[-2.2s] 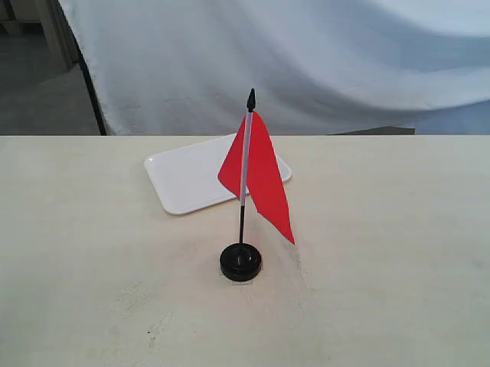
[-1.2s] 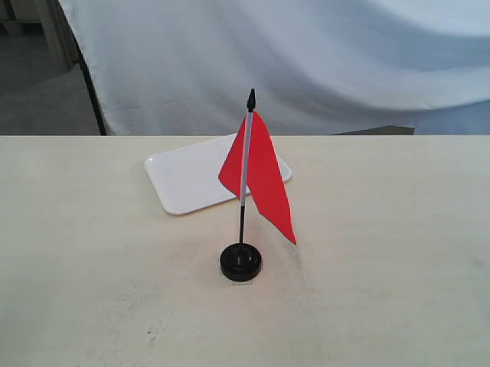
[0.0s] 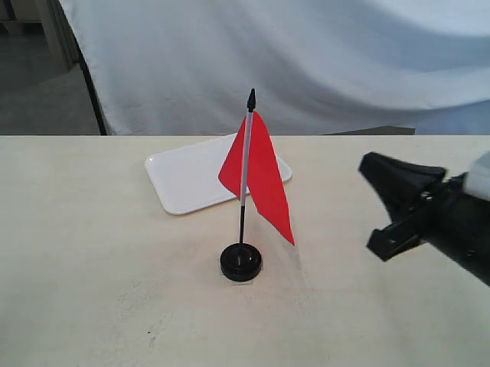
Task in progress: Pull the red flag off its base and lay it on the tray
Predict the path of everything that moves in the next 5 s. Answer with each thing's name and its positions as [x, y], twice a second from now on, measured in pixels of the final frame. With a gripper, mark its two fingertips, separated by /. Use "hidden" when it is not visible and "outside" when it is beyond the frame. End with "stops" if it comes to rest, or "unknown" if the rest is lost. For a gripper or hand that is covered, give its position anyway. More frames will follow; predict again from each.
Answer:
red flag on a thin pole: [255, 168] [254, 167] [254, 164] [246, 162] [245, 146] [255, 113] [273, 103] [264, 128] [245, 149] [244, 153] [245, 153]
robot's right gripper: [371, 137]/[371, 137] [259, 231]/[259, 231] [245, 234]/[261, 202] [213, 217]/[238, 185] [212, 216]/[227, 196] [218, 200]/[219, 199] [230, 120]/[231, 120] [182, 123]/[183, 124] [191, 142]/[200, 155] [185, 133]/[206, 162] [187, 137]/[220, 157]

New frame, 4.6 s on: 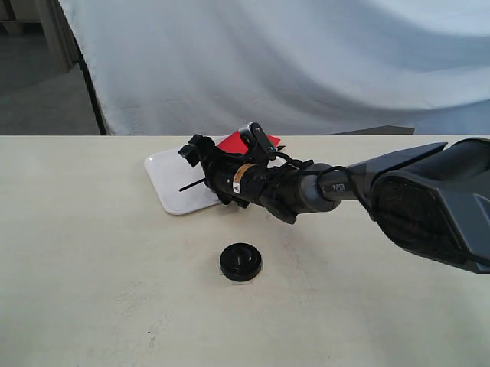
robot's right gripper: [185, 133]/[205, 162] [190, 137]/[225, 155] [193, 151]/[235, 149] [276, 155]/[276, 155] [381, 157]/[381, 157] outside outside outside outside outside outside

